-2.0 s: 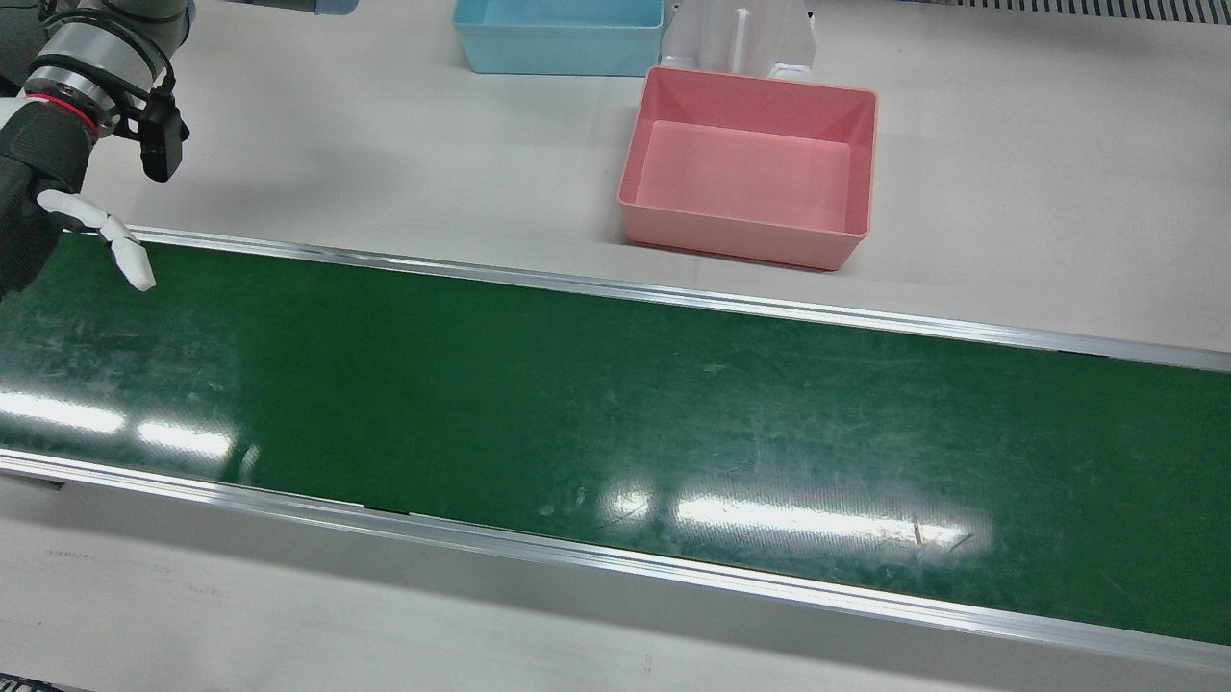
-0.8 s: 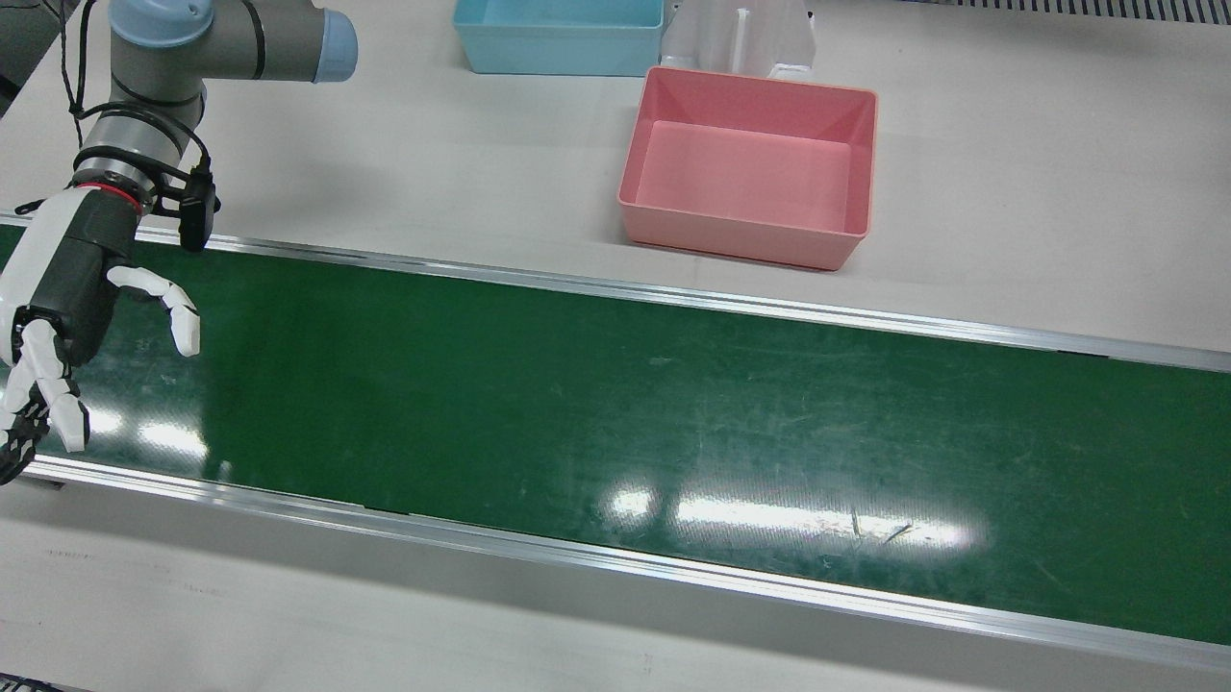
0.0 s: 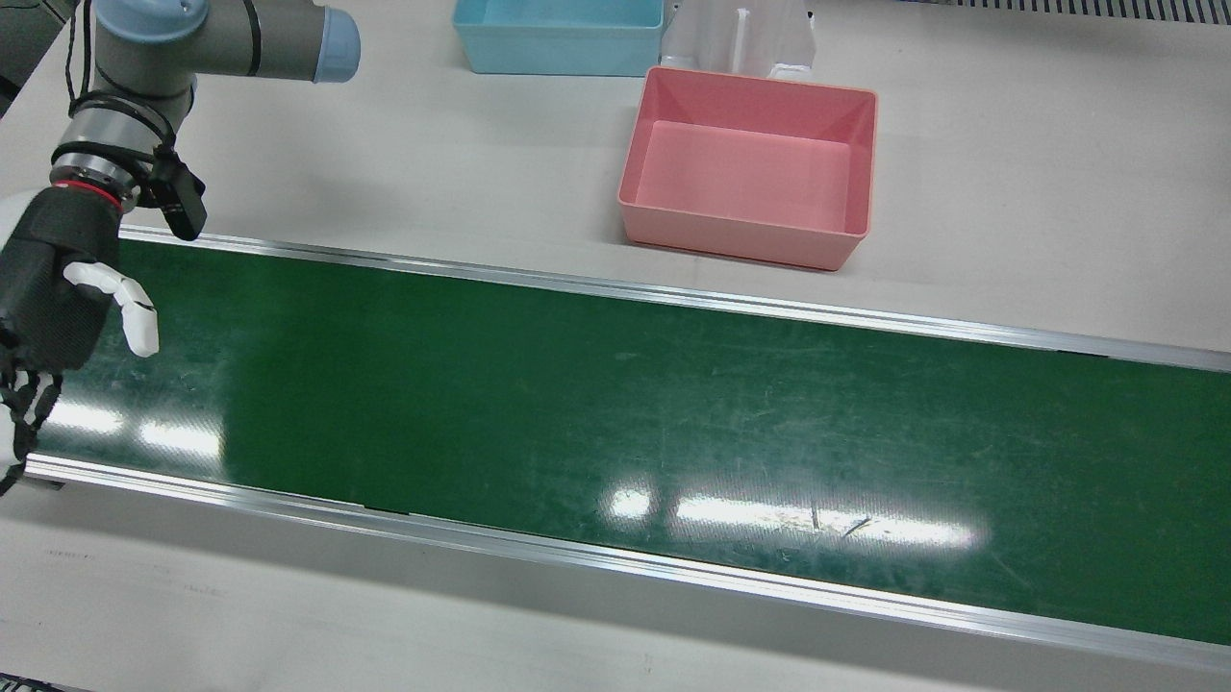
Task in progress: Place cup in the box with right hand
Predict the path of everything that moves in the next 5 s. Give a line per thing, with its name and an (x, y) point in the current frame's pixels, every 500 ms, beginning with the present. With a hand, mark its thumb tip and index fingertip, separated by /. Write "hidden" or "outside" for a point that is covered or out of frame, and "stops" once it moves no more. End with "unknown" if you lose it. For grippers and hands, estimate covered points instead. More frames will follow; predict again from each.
five-fingered robot hand: (146, 352)/(4, 467) (156, 379)/(16, 497) (166, 407)/(28, 526) (152, 403)/(14, 515) (162, 375)/(30, 484) (194, 331)/(72, 442) (210, 306)/(90, 411) (225, 291)/(108, 391) (238, 301)/(124, 400) (250, 311)/(140, 409) (248, 313)/(139, 409)

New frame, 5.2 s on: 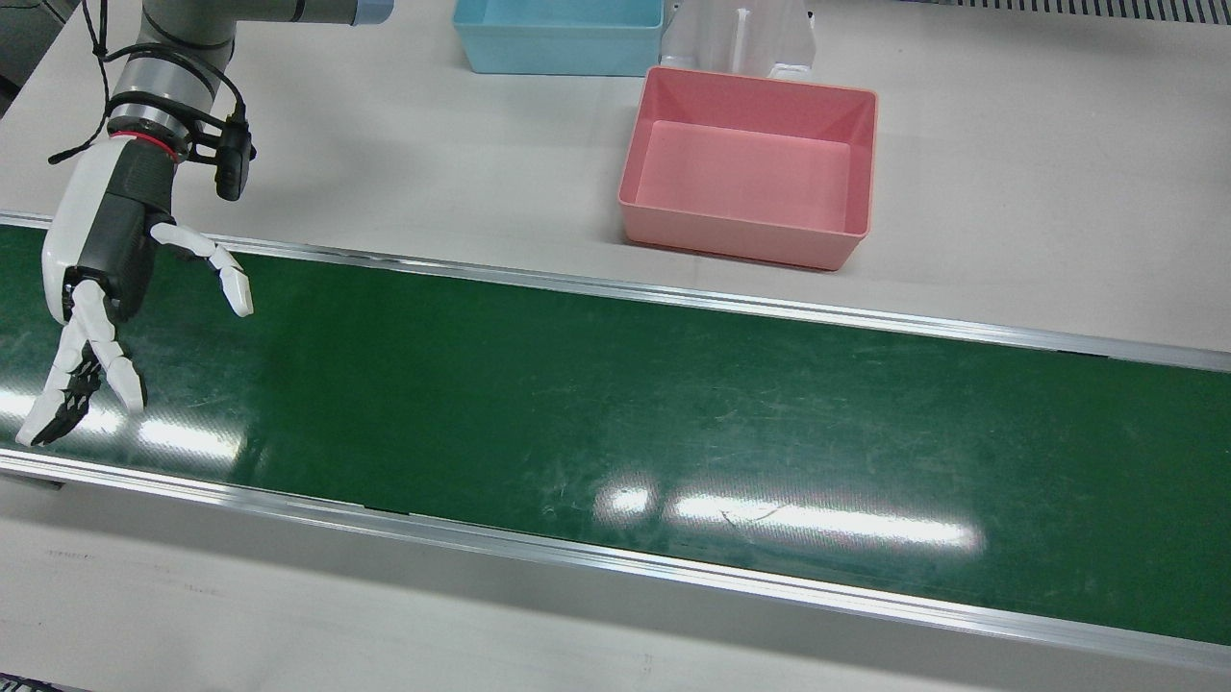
light blue plastic cup: hidden hidden hidden hidden hidden hidden hidden (1223, 473) (1208, 468) (1190, 462) (1169, 458)

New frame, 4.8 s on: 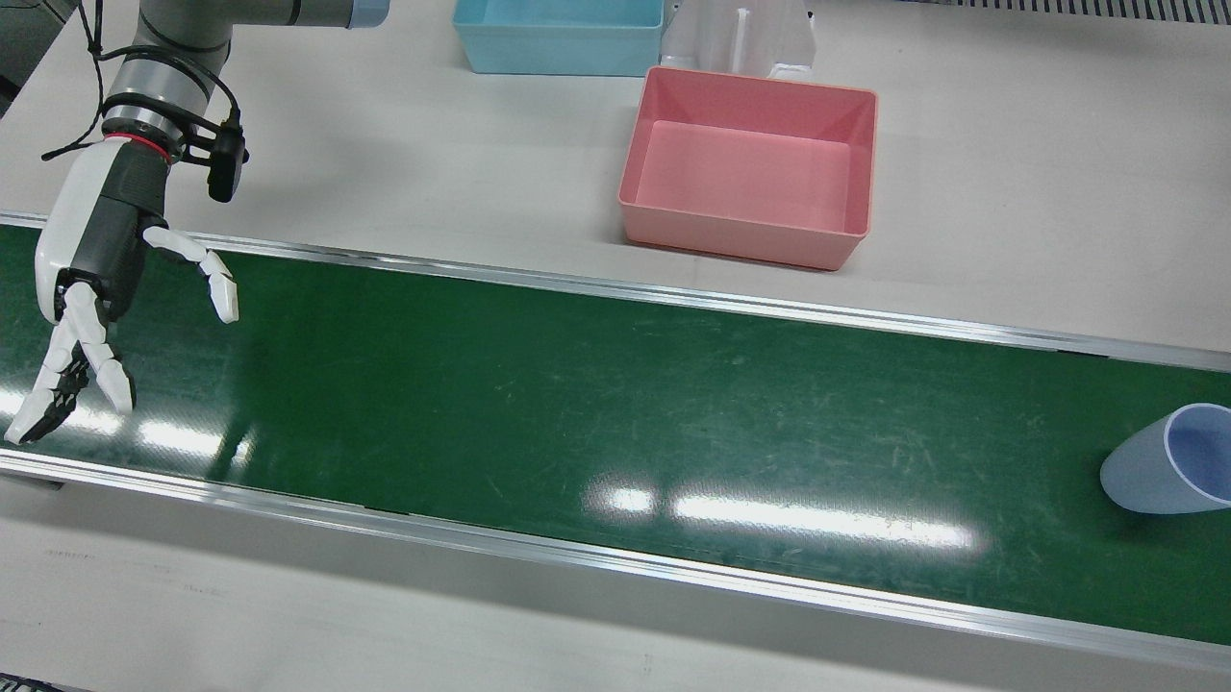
light blue plastic cup: (1181, 459) (1156, 456) (1130, 452) (1102, 448) (1073, 444) (1045, 440) (1017, 436) (989, 432) (961, 428) (933, 424) (906, 420)
five-fingered robot hand: (229, 319)/(127, 409) (234, 319)/(129, 411) (235, 321)/(132, 411) (234, 323)/(135, 412) (232, 324)/(135, 413) (233, 325)/(137, 413) (236, 326)/(140, 413) (238, 316)/(135, 416) (240, 302)/(127, 420) (242, 288)/(119, 424) (248, 284)/(140, 397)

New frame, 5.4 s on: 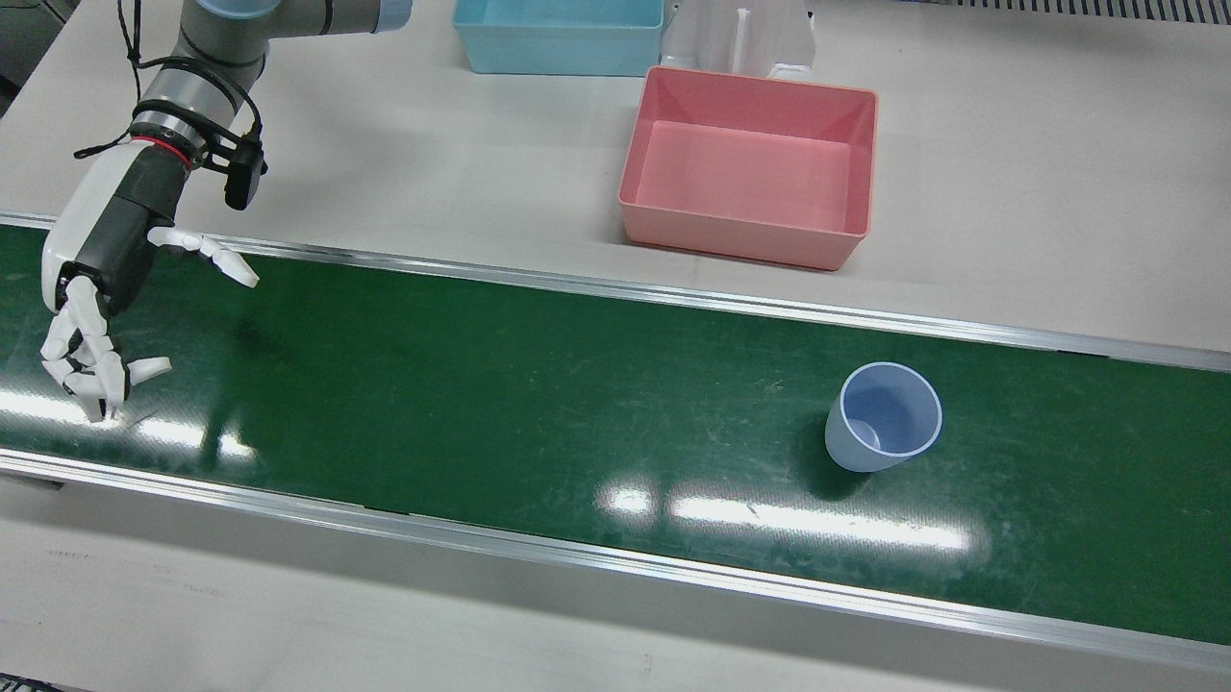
light blue plastic cup: (883, 417) (856, 413) (829, 409) (802, 405) (773, 401) (744, 397) (717, 395) (690, 391) (664, 387) (638, 384) (613, 380)
five-fingered robot hand: (254, 283)/(167, 363) (251, 283)/(133, 373) (248, 284)/(98, 383) (247, 284)/(72, 389) (251, 280)/(79, 386) (255, 276)/(85, 382) (247, 276)/(75, 379) (248, 273)/(76, 385) (259, 276)/(99, 392) (278, 294)/(150, 396) (296, 312)/(200, 400)

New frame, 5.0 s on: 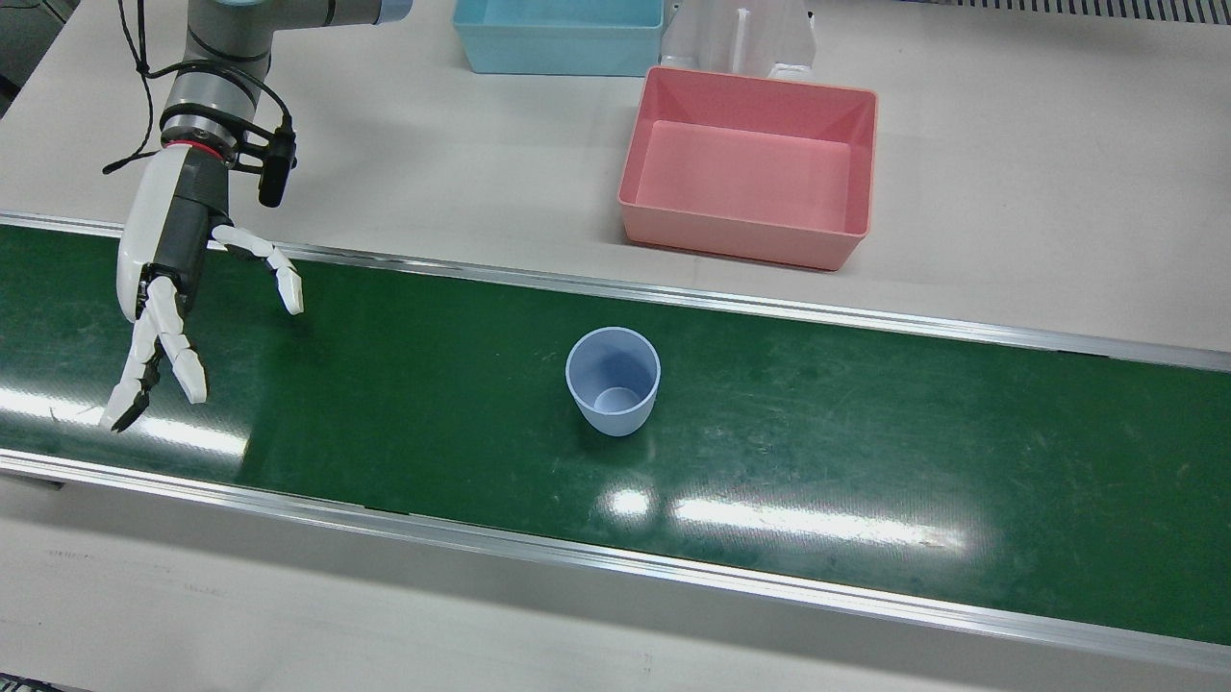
light blue plastic cup: (614, 381) (587, 377) (560, 374) (533, 371) (508, 367) (483, 364) (458, 360) (434, 357) (409, 355) (391, 352) (376, 350)
five-fingered robot hand: (296, 311)/(200, 400) (301, 317)/(202, 411) (306, 323)/(204, 422) (312, 329)/(206, 432) (323, 317)/(219, 422) (334, 305)/(232, 411) (342, 317)/(243, 427) (358, 311)/(256, 434) (376, 299)/(269, 436) (394, 296)/(289, 435) (410, 299)/(313, 433)

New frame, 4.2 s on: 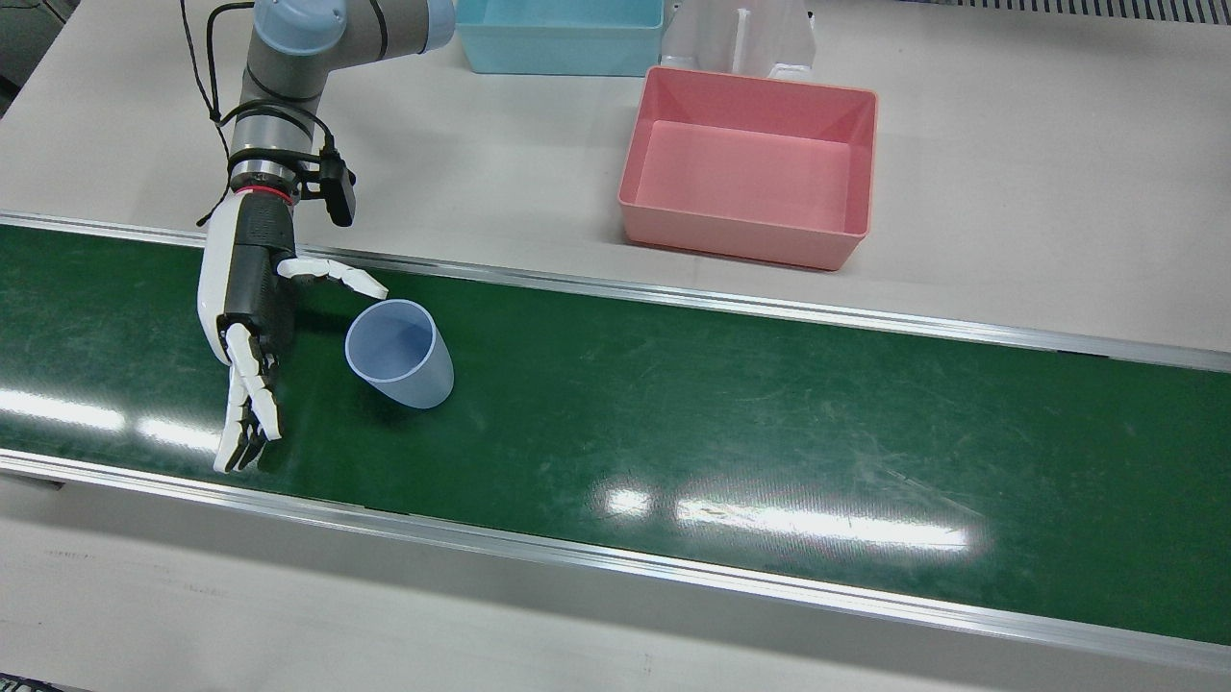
light blue plastic cup: (400, 354) (386, 352) (371, 349) (358, 345) (360, 338) (371, 324) (442, 257) (513, 189) (584, 150) (655, 130) (724, 111)
five-fingered robot hand: (383, 294)/(273, 436) (399, 297)/(297, 434) (415, 300)/(319, 433) (423, 304)/(336, 429) (422, 314)/(367, 404) (430, 314)/(405, 372) (498, 250)/(490, 295) (566, 185)/(575, 218) (628, 139)/(654, 171) (686, 106)/(730, 145) (743, 74)/(805, 118)

